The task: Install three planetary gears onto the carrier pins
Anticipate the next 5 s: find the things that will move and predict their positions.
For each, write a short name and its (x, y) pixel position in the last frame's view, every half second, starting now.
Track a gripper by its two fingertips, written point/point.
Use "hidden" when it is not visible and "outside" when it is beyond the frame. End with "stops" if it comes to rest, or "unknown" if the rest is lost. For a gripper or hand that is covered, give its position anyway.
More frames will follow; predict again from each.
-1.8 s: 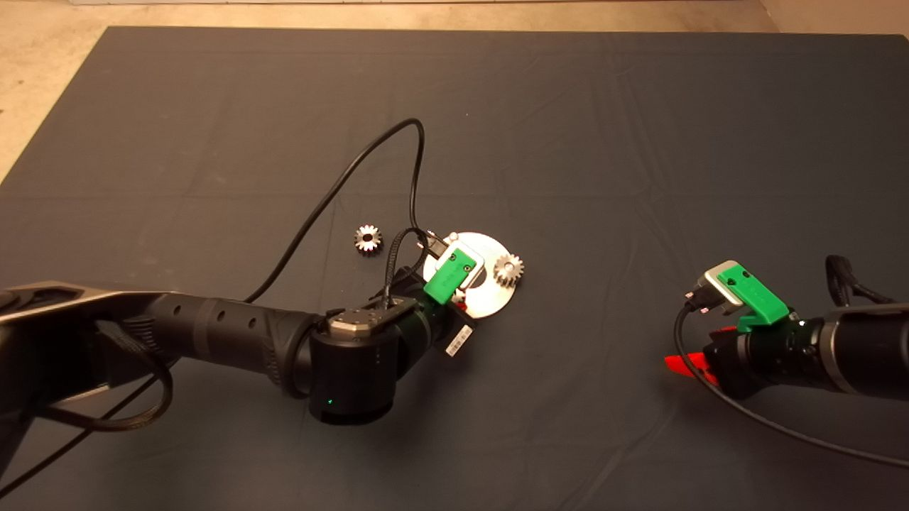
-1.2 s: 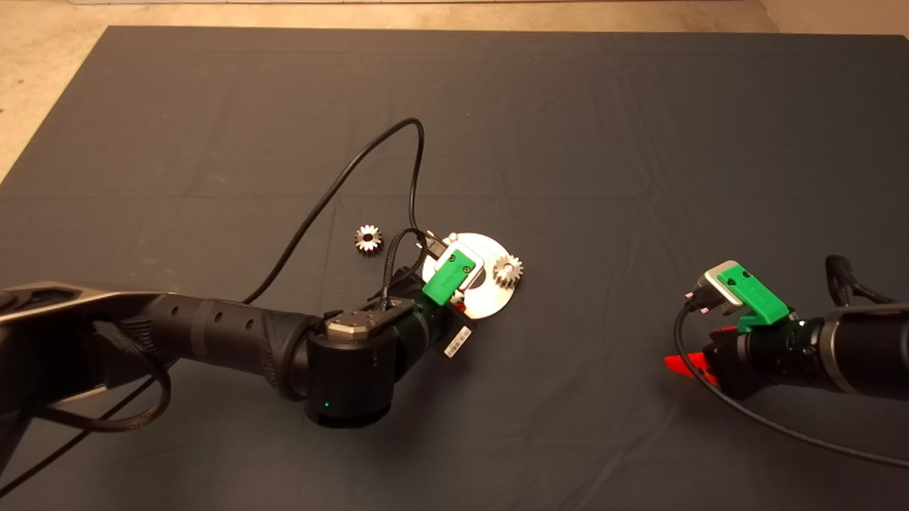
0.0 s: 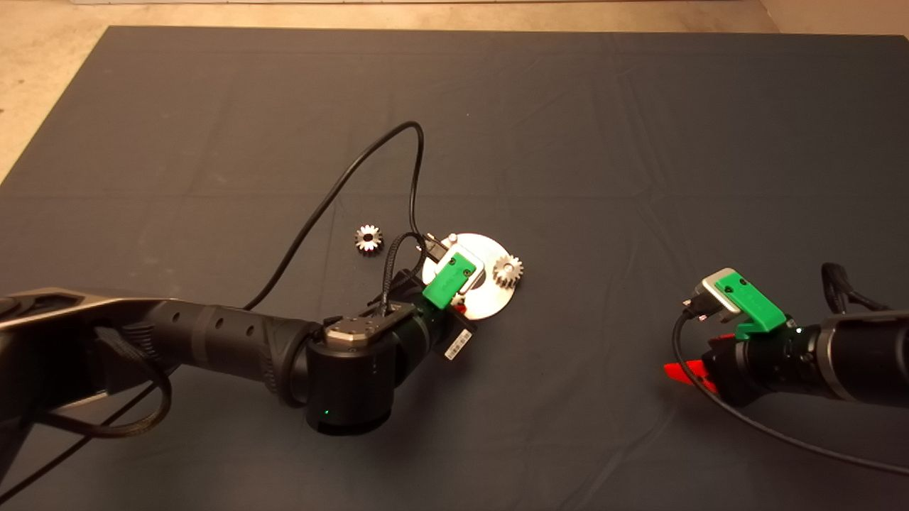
robot's left gripper: (444, 293)/(457, 304) (442, 292)/(460, 306) (441, 294)/(463, 312) (442, 295)/(467, 315) (444, 294)/(472, 318) (408, 263)/(439, 290) (363, 252)/(395, 281) (322, 232)/(355, 257) (331, 230)/(364, 251) (341, 221)/(376, 241) (342, 221)/(378, 240)

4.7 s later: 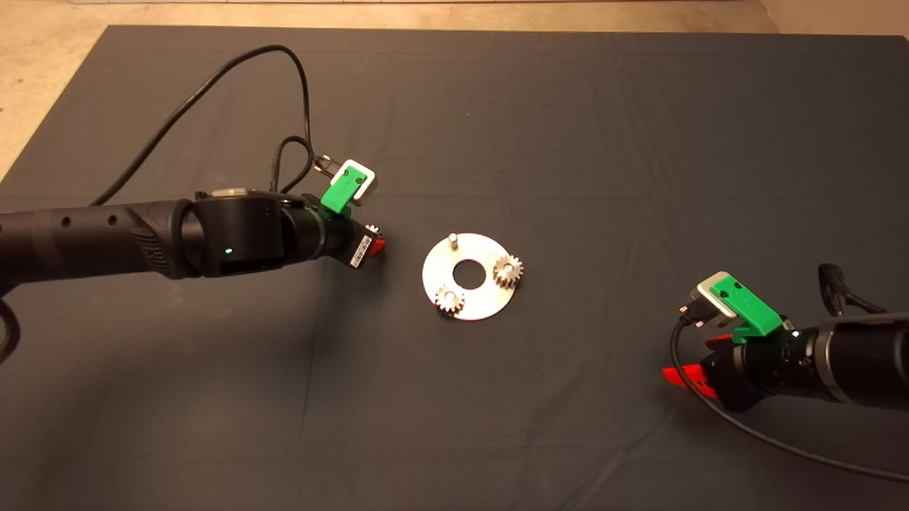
robot's left gripper: (341, 221)/(376, 240) (349, 221)/(385, 239) (355, 223)/(390, 241) (358, 234)/(392, 251) (356, 231)/(390, 248) (357, 236)/(390, 252) (355, 241)/(388, 256) (358, 242)/(385, 255) stops

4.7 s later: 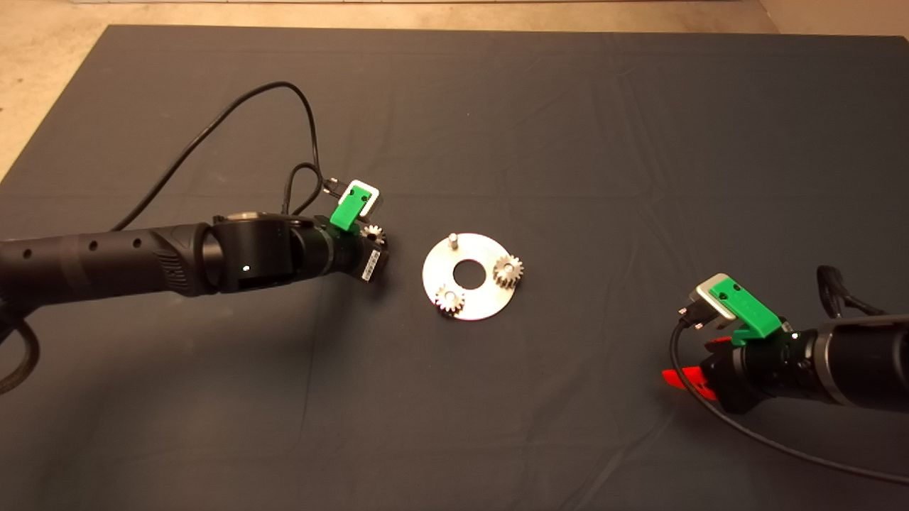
small silver gear: (371, 237) (372, 237) (372, 237) (370, 238) (372, 237) (392, 230) (412, 223) (434, 216) (445, 214) (456, 221) (461, 231)
robot's left gripper: (362, 243)/(381, 252) (364, 243)/(380, 251) (365, 244)/(378, 251) (366, 245)/(376, 250) (360, 244)/(369, 249) (363, 229)/(373, 235) (404, 229)/(414, 236) (422, 222)/(431, 228) (436, 222)/(446, 229) (448, 228)/(458, 235) (453, 238)/(463, 245)
robot's right gripper: (669, 371)/(706, 348) (669, 375)/(705, 352) (669, 375)/(705, 352) (668, 375)/(705, 352) (669, 375)/(705, 352) (669, 375)/(705, 352) (680, 375)/(717, 350) (687, 372)/(724, 348) stops

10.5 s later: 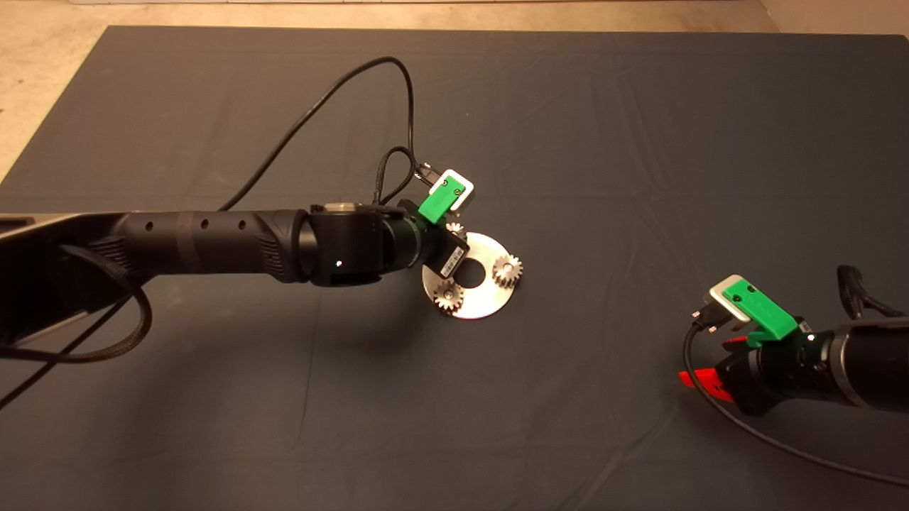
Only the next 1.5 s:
robot's left gripper: (441, 229)/(458, 242) (443, 231)/(463, 247) (437, 248)/(461, 268) (402, 259)/(430, 280)
robot's right gripper: (686, 372)/(723, 347) (686, 372)/(724, 347) (685, 372)/(723, 347) (653, 349)/(687, 320)

